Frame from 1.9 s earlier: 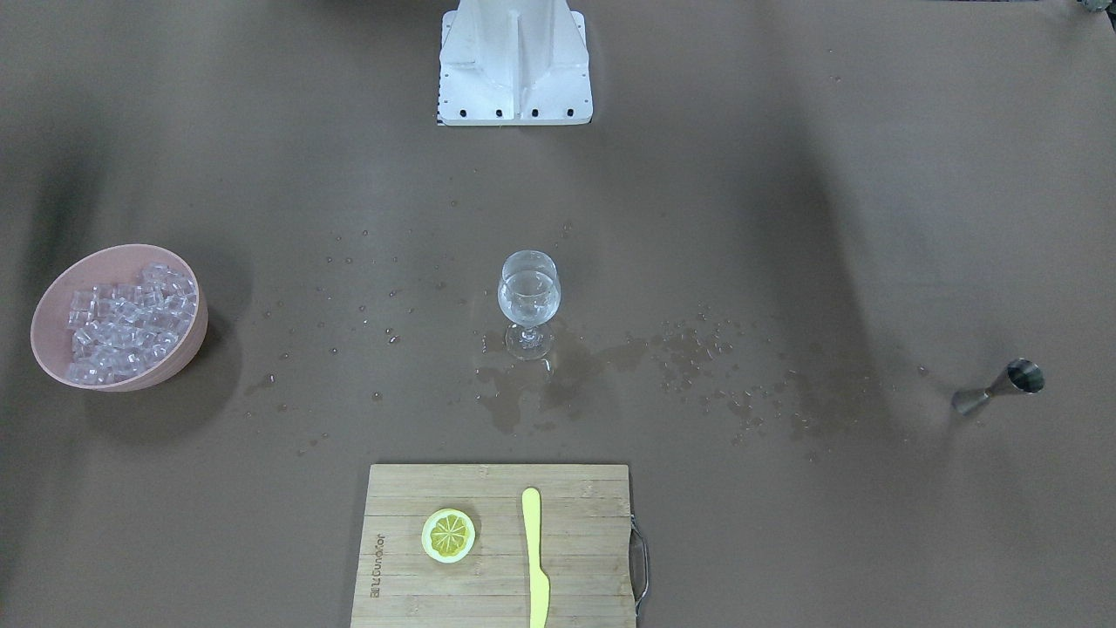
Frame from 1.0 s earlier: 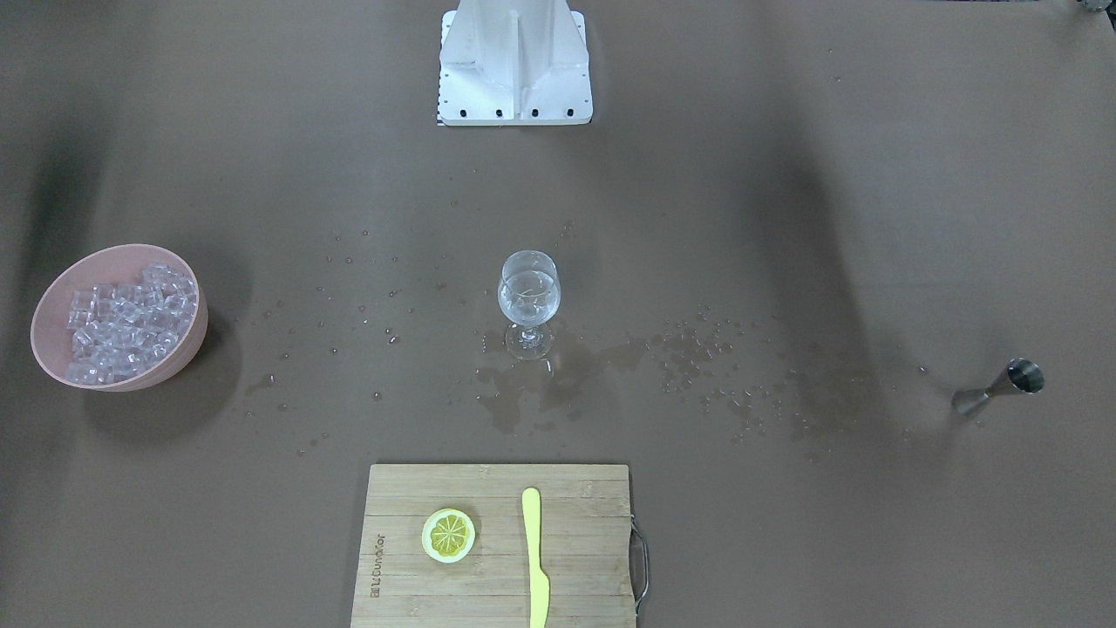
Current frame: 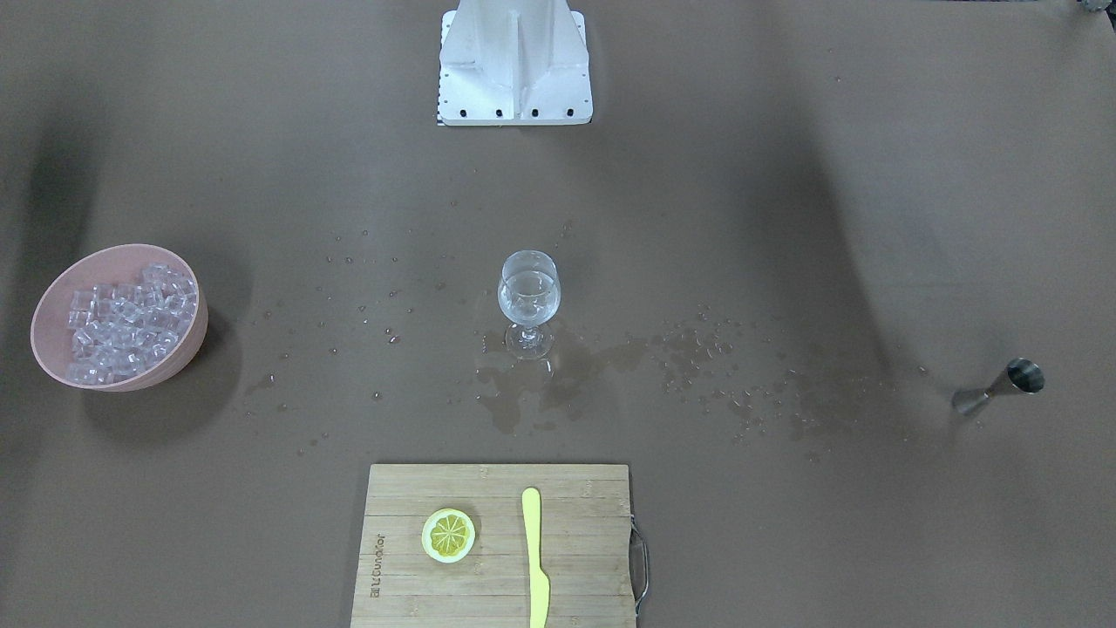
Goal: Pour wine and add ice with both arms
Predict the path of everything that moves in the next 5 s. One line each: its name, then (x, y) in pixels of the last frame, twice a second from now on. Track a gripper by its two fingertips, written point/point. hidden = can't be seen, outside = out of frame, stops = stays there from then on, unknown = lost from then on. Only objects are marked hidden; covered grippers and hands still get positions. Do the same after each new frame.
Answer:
robot's left gripper: outside outside outside outside/(1105, 283) outside/(1072, 291) (1084, 327)/(1015, 307) (1051, 351)/(985, 340) (1022, 377)/(959, 370) (1014, 392)/(955, 388) (1008, 402)/(954, 399) (1030, 406)/(976, 405)

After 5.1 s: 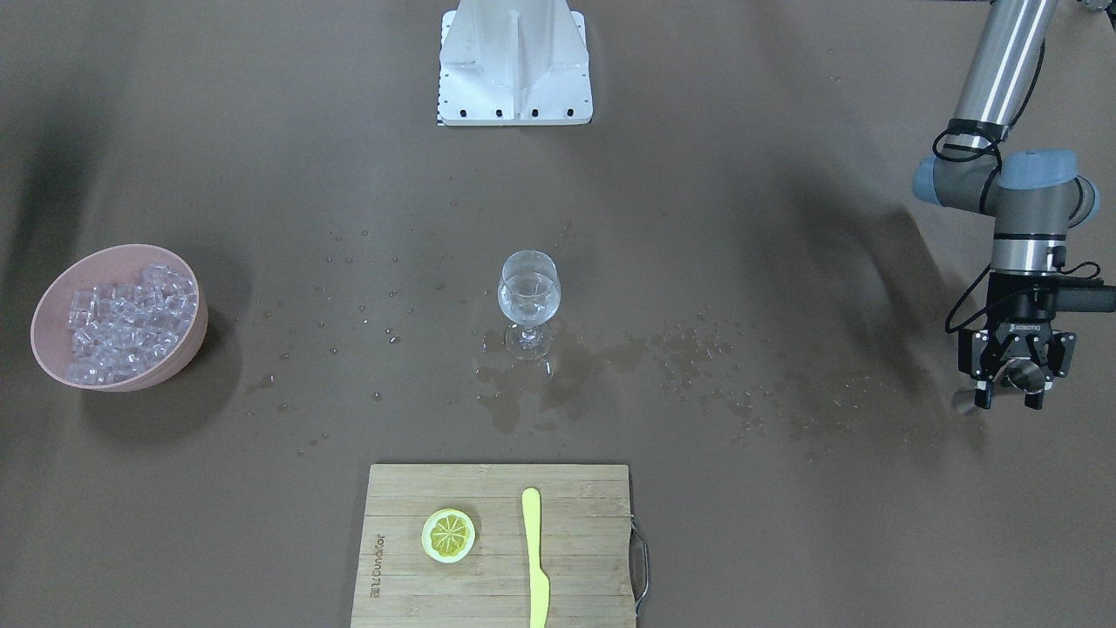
steel jigger: (1001, 387) (998, 390) (988, 389) (863, 336) (738, 282) (660, 252) (618, 242) (601, 245) (589, 249) stops
robot's left gripper: (1034, 407)/(980, 406) (1019, 416)/(998, 416) (997, 421)/(975, 420) (952, 393)/(926, 388) (769, 333)/(740, 329) (657, 286)/(632, 285) (626, 275)/(606, 275) (608, 278)/(591, 279) (594, 283)/(580, 283) (591, 280)/(581, 280) (591, 276)/(585, 275)

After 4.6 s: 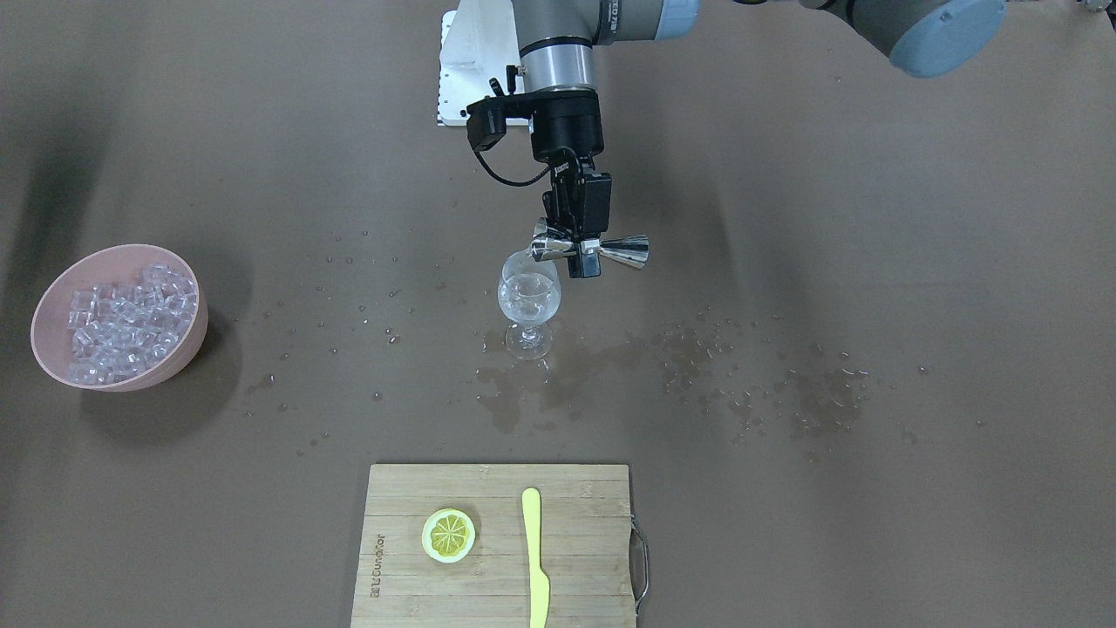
steel jigger: (589, 248) (591, 240) (599, 236) (698, 274) (797, 312) (875, 351) (948, 391) (1016, 427) (1008, 416) (1000, 406) (999, 405)
robot's left gripper: (592, 280)/(582, 280) (592, 274)/(586, 274) (595, 269)/(595, 268) (619, 275)/(612, 274) (789, 347)/(762, 344) (953, 431)/(928, 431) (1021, 462)/(999, 463) (1024, 454)/(1003, 456) (1019, 442)/(994, 444) (1028, 428)/(964, 429) outside/(1050, 377)

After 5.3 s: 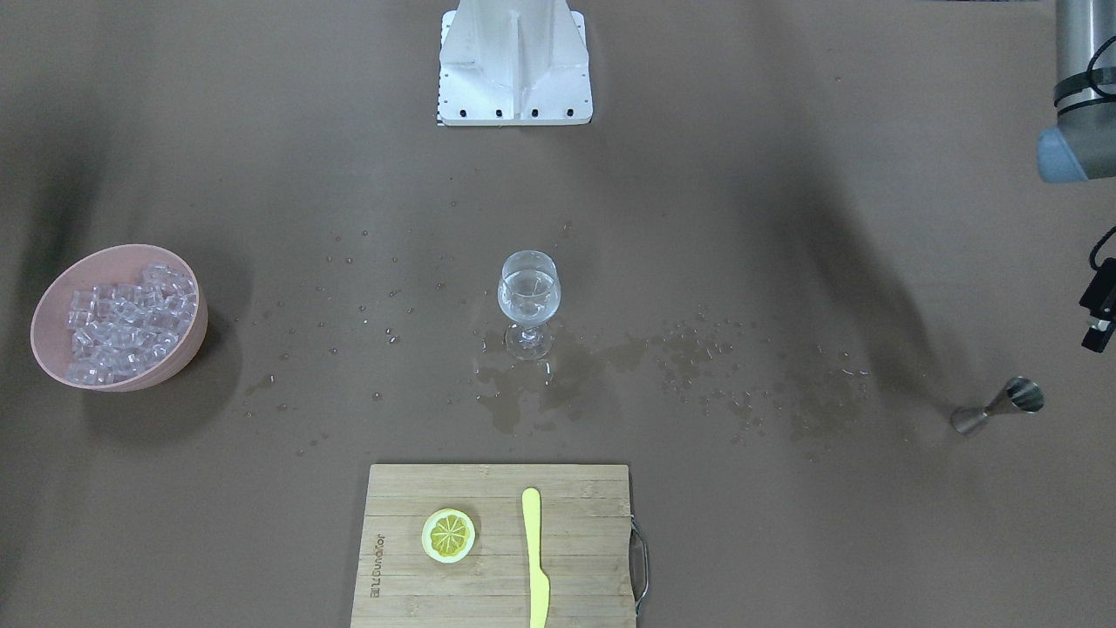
clear ice cube: (120, 309) (120, 309) (120, 309) (120, 309) (120, 309) (120, 309) (120, 309) (121, 309) (133, 307) (145, 306) (219, 291)
robot's left gripper: outside/(1090, 352) outside outside stops
robot's right gripper: outside outside (82, 300)/(17, 316) (159, 280)/(105, 298) (164, 280)/(115, 302) (147, 290)/(102, 311) (144, 296)/(102, 315) (143, 299)/(101, 317) (139, 307)/(119, 316) (144, 311)/(127, 318) (272, 274)/(254, 280)

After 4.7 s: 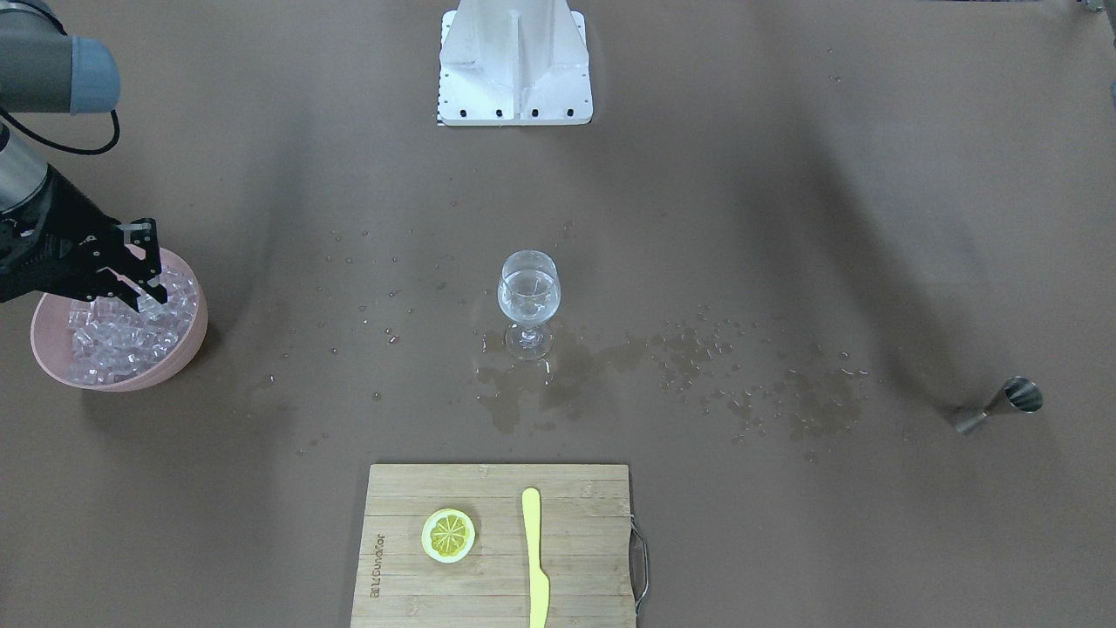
clear ice cube: (150, 305) (270, 280) (389, 255) (487, 236) (510, 239) (527, 254) (528, 293) stops
robot's left gripper: outside outside outside outside outside outside outside outside outside/(1114, 291) outside/(1112, 277) outside
robot's right gripper: (171, 300)/(153, 307) (353, 256)/(335, 261) (439, 230)/(421, 234) (501, 232)/(483, 235) (518, 231)/(499, 235) (545, 247)/(526, 251) (546, 251)/(508, 258) (488, 246)/(413, 262) (293, 251)/(216, 270) (14, 247)/outside outside

